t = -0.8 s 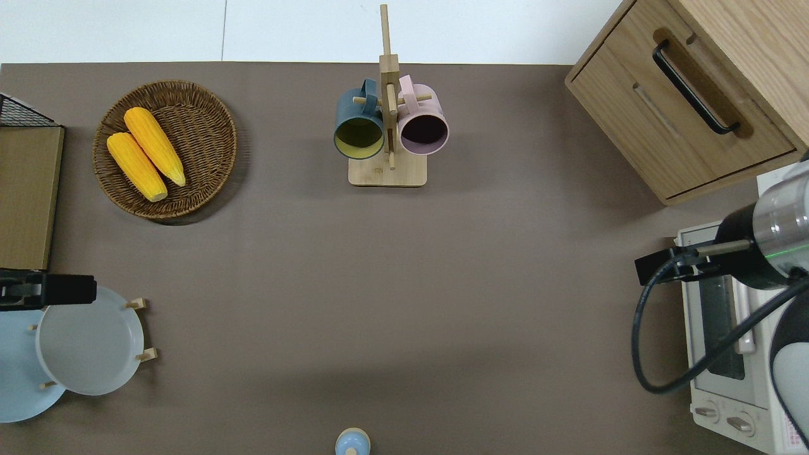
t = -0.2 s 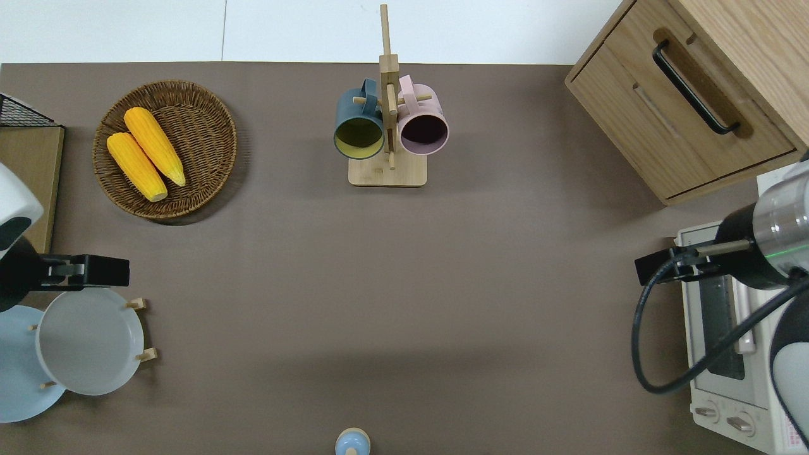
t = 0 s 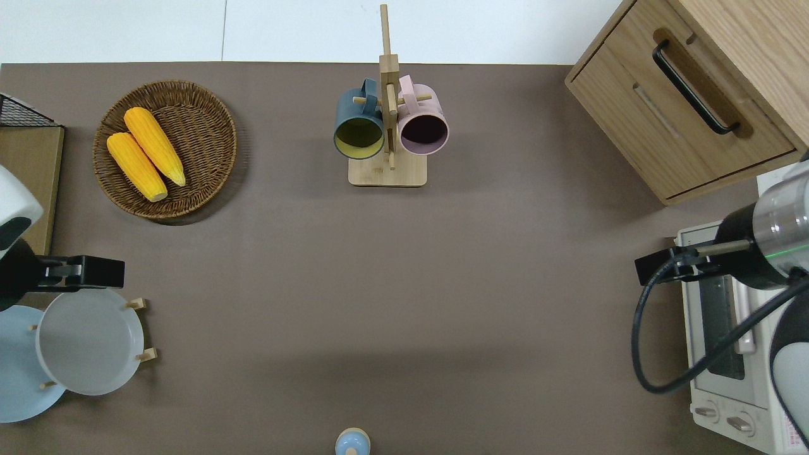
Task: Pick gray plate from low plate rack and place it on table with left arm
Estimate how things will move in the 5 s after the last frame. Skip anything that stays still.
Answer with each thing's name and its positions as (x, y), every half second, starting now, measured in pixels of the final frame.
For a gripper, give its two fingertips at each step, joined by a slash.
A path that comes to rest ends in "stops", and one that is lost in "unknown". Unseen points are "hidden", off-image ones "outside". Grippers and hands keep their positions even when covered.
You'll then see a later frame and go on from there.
gray plate: (90, 340) (90, 340) (90, 340) (90, 340) (88, 340) (77, 342) (94, 341) (168, 331) (213, 332) (236, 341) (257, 339)
left gripper: (123, 267)/(123, 282) (113, 276)/(112, 288) (98, 294)/(96, 304) (88, 316)/(82, 322) (84, 332)/(74, 336) (71, 333)/(61, 337) (77, 334)/(69, 334) (140, 331)/(133, 326) (189, 334)/(182, 329) (214, 342)/(208, 338) (236, 340)/(231, 336)

